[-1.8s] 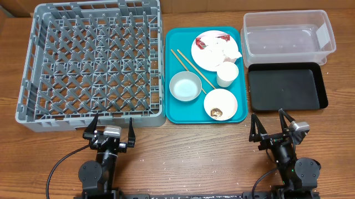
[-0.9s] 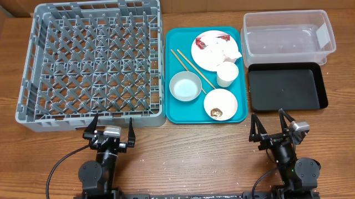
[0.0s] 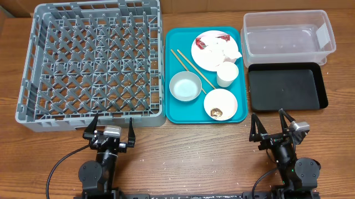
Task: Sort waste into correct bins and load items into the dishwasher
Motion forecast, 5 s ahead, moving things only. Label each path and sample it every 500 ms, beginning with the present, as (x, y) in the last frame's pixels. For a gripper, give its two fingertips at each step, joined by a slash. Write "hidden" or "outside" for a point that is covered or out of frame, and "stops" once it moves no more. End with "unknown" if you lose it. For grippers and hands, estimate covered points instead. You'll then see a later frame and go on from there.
large white napkin: (224, 48) (224, 48) (224, 48) (224, 48) (224, 48) (224, 48) (224, 48) (224, 48) (222, 47) (227, 11) (271, 30)
robot's right gripper: (254, 114)/(280, 110) (253, 114)/(279, 107) (260, 110)/(291, 99) (250, 62)/(279, 51) (212, 38)/(237, 28) (208, 51)/(229, 38) (205, 55)/(225, 43) (210, 51)/(230, 41) (216, 49)/(223, 46) (231, 19)/(231, 19) (285, 17)/(297, 21)

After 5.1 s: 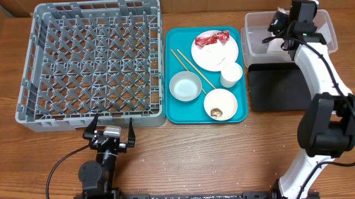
large white napkin: (282, 36) (287, 40) stops
small white napkin: (214, 54) (214, 54) (214, 54) (214, 54) (214, 54) hidden (232, 24) (275, 47) stops
red wrapper: (212, 39) (212, 39) (212, 39) (212, 39) (212, 39) (212, 40) (212, 44) (212, 44) (213, 45) (214, 51) (218, 56)
robot's right gripper: (277, 20)/(302, 30) (206, 24)/(233, 24) (209, 33)/(238, 27) (208, 53)/(228, 46) (209, 59)/(226, 52) (218, 57)/(218, 57) (247, 24)/(247, 24) (252, 35)/(275, 38) (205, 27)/(225, 28) (207, 46)/(223, 49) (218, 52)/(218, 53)

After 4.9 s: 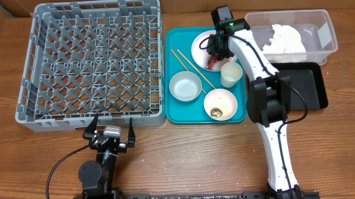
red wrapper: (215, 58) (230, 49) (243, 48) (256, 47) (267, 46) stops
pink bowl: (220, 104) (220, 104) (220, 104) (220, 104) (220, 104) (220, 104) (220, 104) (228, 106) (263, 91) (273, 78) (275, 79)
brown food scrap: (216, 113) (216, 113) (216, 113) (216, 113) (216, 113) (216, 113) (216, 113) (223, 114) (259, 98) (270, 85) (277, 89)
white rice: (220, 106) (220, 106) (220, 106) (220, 106) (220, 106) (220, 106) (220, 106) (227, 108) (263, 93) (273, 82) (278, 92)
robot's right gripper: (216, 52)/(220, 53) (229, 32)/(229, 32) (264, 31)/(283, 39) (227, 47)/(251, 49) (201, 95)/(220, 92) (196, 111)/(209, 108) (202, 113)/(209, 111) (210, 111)/(210, 111) (259, 82)/(259, 82) (259, 75)/(259, 75) (269, 76)/(269, 77)

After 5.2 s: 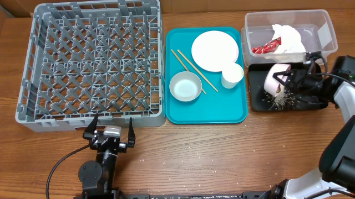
pink bowl: (276, 79) (275, 74) (284, 75) (284, 75) (284, 76) (282, 74) (266, 76) (238, 89) (224, 101) (223, 101) (221, 101)
brown food scrap: (280, 90) (285, 99) (285, 99) (285, 99) (285, 99) (285, 99) (285, 99) (285, 99) (285, 99) (285, 99) hidden
robot's right gripper: (274, 76)/(274, 76) (276, 71)/(276, 71) (288, 71)/(288, 71) (289, 70)/(289, 70) (288, 72)/(288, 72) (287, 66)/(287, 66) (263, 67)/(263, 67) (215, 89)/(215, 89) (210, 99)/(210, 99) (209, 100)/(210, 100) (203, 99)/(209, 100)

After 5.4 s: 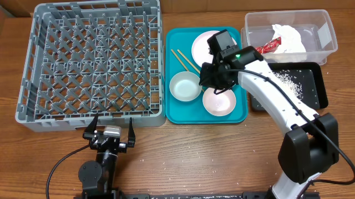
white cup: hidden hidden (232, 75) (232, 75) (232, 75) (232, 75) (232, 75) (232, 75) (232, 75) (231, 77) (189, 45)
robot's left gripper: (99, 115)/(129, 119) (99, 115)/(129, 119) (99, 115)/(129, 119) (103, 114)/(134, 120) (101, 101)/(134, 110) (108, 83)/(138, 96) (113, 82)/(140, 85) (115, 84)/(141, 85) (115, 84)/(141, 85) (115, 84)/(141, 84) (150, 79)/(156, 73)
robot's right gripper: (204, 83)/(208, 83) (205, 72)/(210, 73) (201, 73)/(208, 75) (201, 78)/(207, 78) (200, 80)/(207, 79) (202, 82)/(209, 82) (228, 66)/(235, 67) (246, 66)/(253, 68) (237, 75)/(243, 76) (240, 81)/(240, 81) (197, 50)/(198, 50)

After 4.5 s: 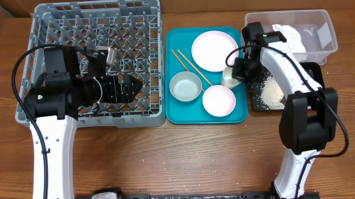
white cup: (231, 77) (189, 45) (169, 65) (160, 74) (160, 77) (157, 83) (138, 84) (140, 95) (144, 97) (144, 94) (144, 93)
robot's left gripper: (115, 84)/(141, 84) (150, 79)/(156, 73) (157, 77)/(154, 66) (162, 78)/(160, 68) (162, 78)/(161, 70) (156, 82)/(161, 76) (126, 83)/(144, 81) (129, 92)/(145, 89) (127, 98)/(153, 94) (154, 75)/(181, 79) (191, 93)/(210, 101)
robot's right gripper: (240, 81)/(240, 81) (197, 50)/(198, 50) (175, 69)/(175, 69) (165, 79)/(165, 79) (164, 79)/(166, 80) (186, 69)/(190, 73) (194, 78)/(203, 83) (221, 69)/(238, 72) (224, 72)/(242, 76) (245, 67)/(263, 75) (275, 66)/(299, 83)

